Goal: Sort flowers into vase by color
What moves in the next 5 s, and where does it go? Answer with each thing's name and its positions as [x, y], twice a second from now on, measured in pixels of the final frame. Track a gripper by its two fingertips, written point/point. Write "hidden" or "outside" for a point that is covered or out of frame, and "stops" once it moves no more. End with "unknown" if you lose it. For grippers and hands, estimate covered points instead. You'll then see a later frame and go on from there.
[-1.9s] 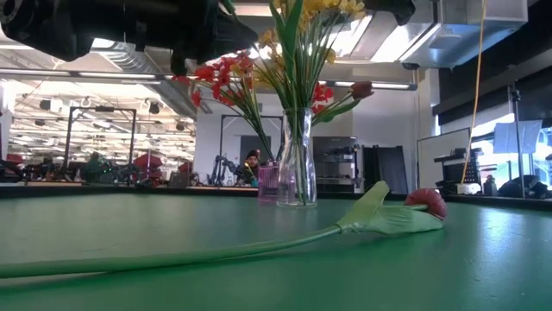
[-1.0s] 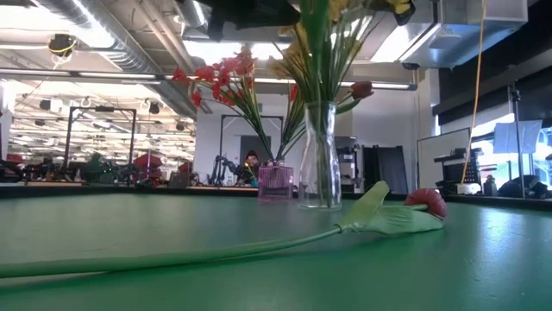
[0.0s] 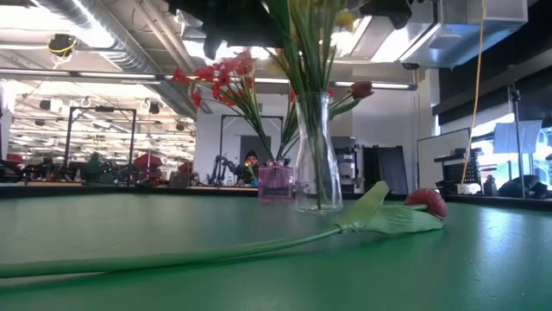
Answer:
clear glass vase with yellow flowers: [317, 154] [310, 153] [304, 153] stops
robot's left gripper: [288, 42]/[288, 42] [289, 48]/[289, 48] [290, 50]/[290, 50] [297, 76]/[297, 76] [289, 79]/[292, 73] [249, 46]/[252, 39] [176, 2]/outside [221, 77]/[217, 29] [293, 164]/[304, 140] [275, 178]/[278, 156] [269, 249]/[281, 261]

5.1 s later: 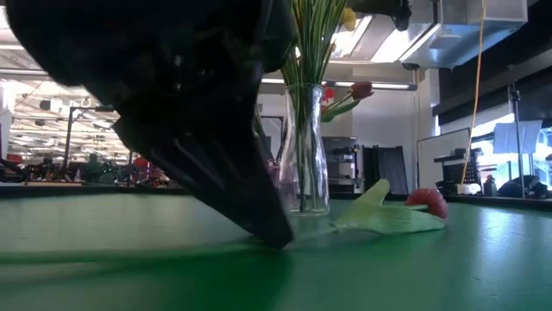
red tulip with long green stem: [292, 233] hidden hidden hidden hidden hidden hidden hidden hidden hidden [281, 26]
robot's left gripper: [255, 256]/[266, 271] [159, 253]/[159, 253] outside outside outside outside outside outside outside outside [271, 3]/[271, 3]
robot's right gripper: outside/[351, 10] outside/[350, 14] outside/[350, 15] outside/[346, 15] [326, 2]/[331, 21] outside/[329, 20] [318, 1]/[323, 20] outside outside outside outside

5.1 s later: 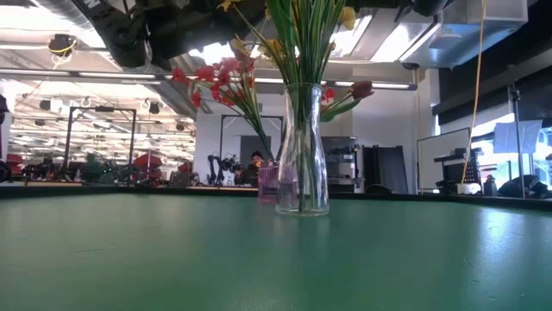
red tulip with long green stem: [281, 26] [281, 28] [277, 41] [276, 43] [274, 66] [271, 62] [270, 55] [266, 69] [267, 77] [270, 75] [271, 75]
robot's left gripper: [272, 3]/[272, 3] [273, 12]/[273, 11] outside [203, 41]/[201, 31] [197, 85]/[196, 76] [196, 88]/[195, 79] [195, 92]/[194, 84] [193, 96]/[192, 88] stops
robot's right gripper: outside outside [280, 9]/[280, 10] [284, 25]/[284, 25] [270, 72]/[270, 72] [266, 64]/[266, 64] [265, 55]/[265, 55] [262, 73]/[262, 73] [260, 77]/[260, 77] [265, 73]/[265, 73] [266, 74]/[266, 74]

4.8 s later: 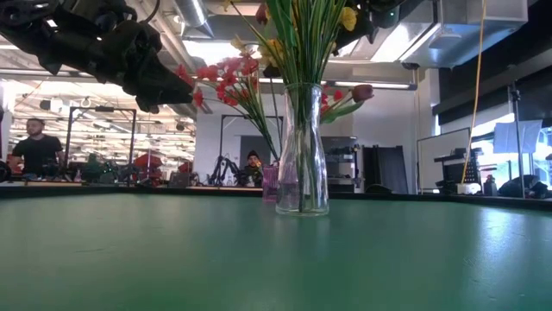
red tulip with long green stem: [271, 75] [271, 75] [270, 85] [270, 96] [268, 104] [260, 105] [254, 109] stops
robot's right gripper: [266, 74]/[266, 74] [265, 73]/[265, 73] [268, 101]/[268, 101] [270, 114]/[270, 114] [267, 105]/[269, 107] [279, 73]/[286, 82] [279, 52]/[287, 63] [268, 59]/[273, 74] [268, 42]/[269, 59] [271, 49]/[272, 64] [274, 62]/[274, 65]

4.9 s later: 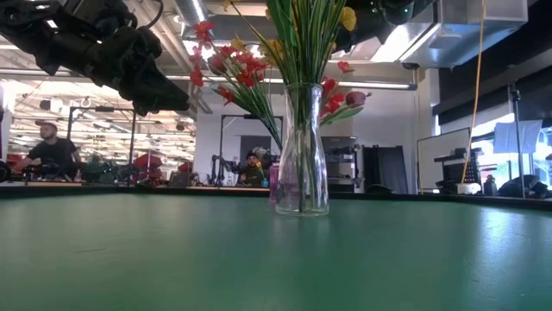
robot's left gripper: [188, 107]/[187, 99] [188, 107]/[187, 99] [187, 110]/[185, 102] [185, 113]/[183, 105] [183, 116]/[181, 109] [187, 111]/[189, 104] stops
robot's right gripper: [272, 59]/[272, 61] [277, 65]/[281, 82] [285, 22]/[286, 55] [282, 58]/[282, 81] [277, 84]/[278, 102] [272, 65]/[269, 89] [277, 36]/[265, 69] [274, 47]/[266, 66] [274, 46]/[270, 57] [281, 51]/[278, 62] outside/[286, 6]

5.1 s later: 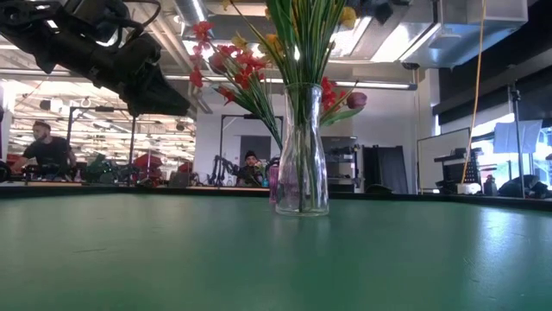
robot's left gripper: [187, 113]/[189, 107] [193, 84]/[194, 77] [192, 59]/[192, 58] [187, 48]/[187, 48] [166, 44]/[166, 44] [162, 76]/[162, 76] [166, 82]/[166, 82] stops
robot's right gripper: outside outside outside [393, 19]/[393, 21] [416, 32]/[416, 33] [412, 74]/[412, 74] [411, 93]/[411, 93] [412, 108]/[412, 109] [415, 124]/[415, 124] stops

